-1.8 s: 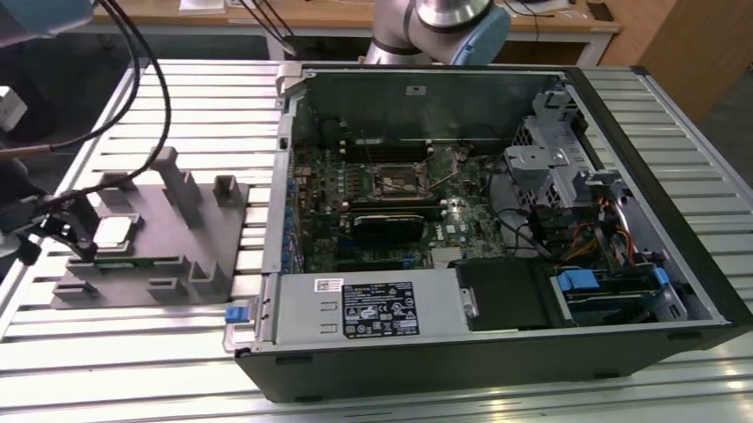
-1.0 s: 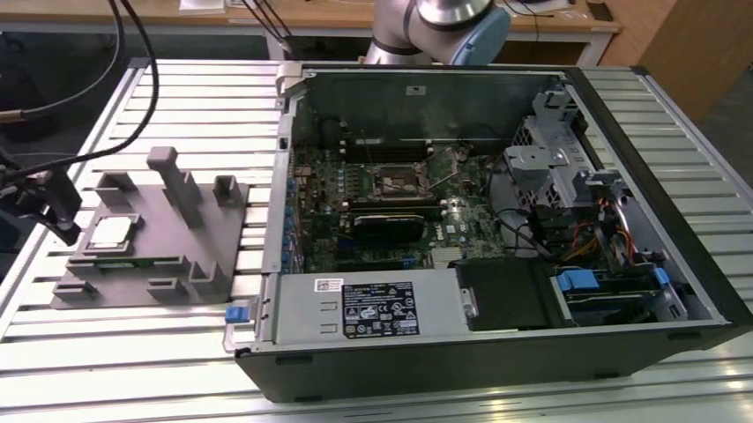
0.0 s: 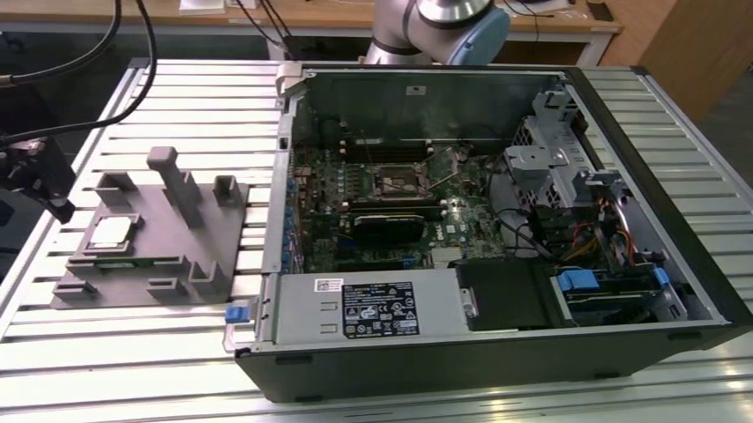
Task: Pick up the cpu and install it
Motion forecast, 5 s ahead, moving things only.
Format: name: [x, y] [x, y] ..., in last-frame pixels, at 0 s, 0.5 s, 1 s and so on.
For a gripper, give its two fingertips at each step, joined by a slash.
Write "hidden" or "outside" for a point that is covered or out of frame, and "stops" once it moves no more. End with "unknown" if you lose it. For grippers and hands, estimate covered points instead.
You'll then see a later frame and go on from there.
gripper: [75, 224]/[20, 227] [81, 216]/[27, 219] [87, 214]/[34, 216] [94, 211]/[43, 214] [99, 212]/[49, 215] [103, 216]/[54, 218] [109, 214]/[61, 216] [112, 216]/[64, 218] [115, 219]/[67, 222] [117, 221]/[70, 225] [121, 221]/[74, 225]

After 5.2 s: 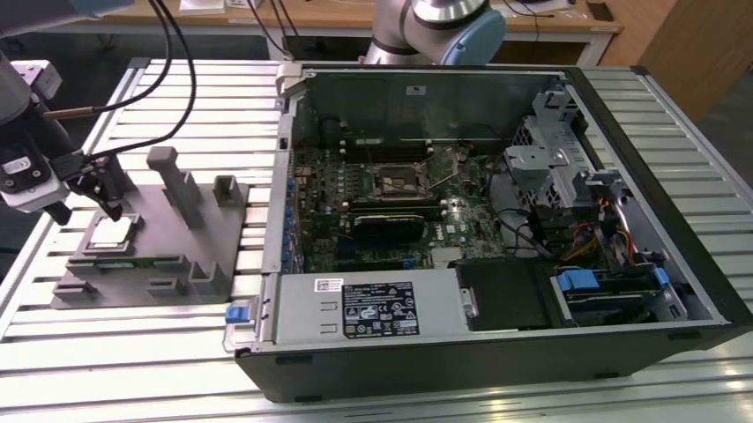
gripper: [122, 222]/[76, 225] [126, 228]/[81, 230] [128, 230]/[84, 232] [132, 232]/[88, 234] [134, 234]/[91, 235] stops

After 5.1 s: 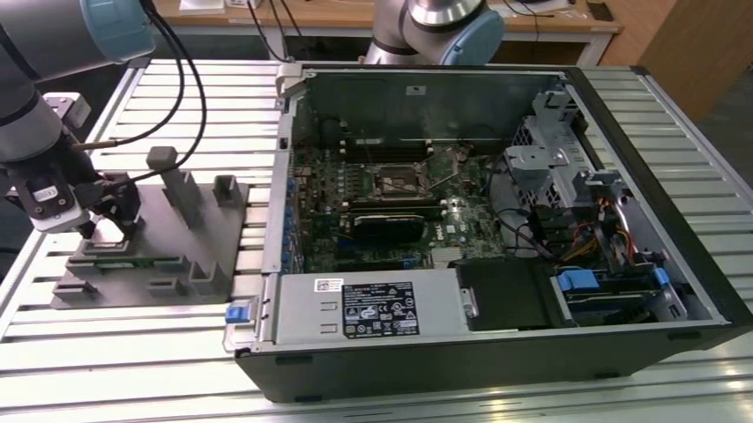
silver square CPU: [112, 231] [111, 231] [111, 231] [110, 231] [110, 231] [110, 230] [109, 230] [107, 228] [106, 227] [105, 226] [100, 221]
gripper: [136, 237]/[95, 238] [134, 237]/[98, 238] [132, 237]/[100, 238] [133, 238]/[100, 239] [134, 236]/[97, 237] [134, 236]/[96, 237] [133, 236]/[96, 237] [131, 236]/[99, 237] [131, 236]/[99, 237] [129, 234]/[97, 234] [124, 227]/[91, 228]

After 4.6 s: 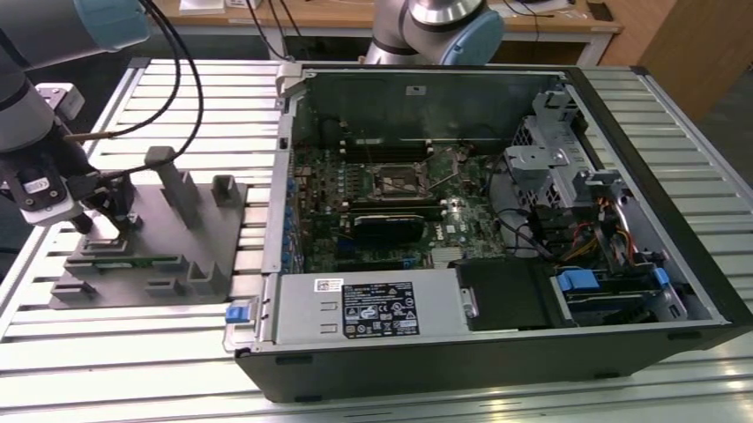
silver square CPU: [105, 226] [99, 219] [94, 213] [88, 207] [82, 202] [77, 197] [71, 190] [62, 181] [51, 171] [37, 157] [24, 142]
gripper: [128, 232]/[96, 233] [123, 226]/[90, 227] [119, 221]/[86, 222] [113, 213]/[79, 214] [109, 208]/[75, 209] [105, 204]/[70, 204] [100, 197]/[65, 198] [94, 188]/[57, 189] [84, 177]/[46, 177] [74, 163]/[34, 164] [62, 149]/[21, 149]

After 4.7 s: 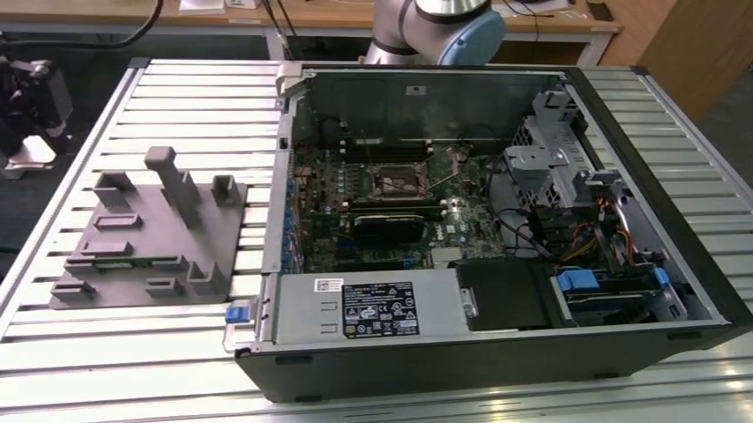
silver square CPU: [32, 152] [20, 136] [7, 121] [2, 115] [23, 115] [45, 115] [69, 115] [91, 114] [100, 112] [109, 110] [121, 109]
gripper: [70, 158]/[29, 158] [58, 143]/[15, 143] [45, 127]/[1, 127] [45, 125]/[1, 125] [65, 125]/[21, 125] [88, 125]/[44, 125] [110, 124]/[67, 125] [131, 124]/[88, 124] [138, 122]/[95, 122] [143, 120]/[100, 120] [156, 120]/[113, 120]

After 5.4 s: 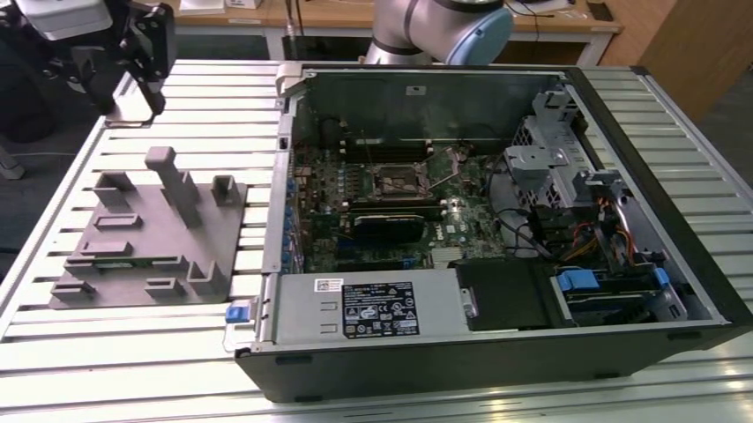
silver square CPU: [131, 109] [138, 109] [148, 109] [159, 109] [176, 109] [193, 109] [205, 109] [217, 109] [230, 110] [243, 110] [256, 110]
gripper: [164, 120]/[121, 120] [171, 119]/[128, 120] [180, 119]/[137, 120] [192, 119]/[150, 119] [208, 119]/[166, 119] [224, 119]/[182, 120] [235, 119]/[193, 120] [247, 119]/[205, 119] [259, 119]/[217, 119] [273, 119]/[231, 119] [284, 119]/[243, 119]

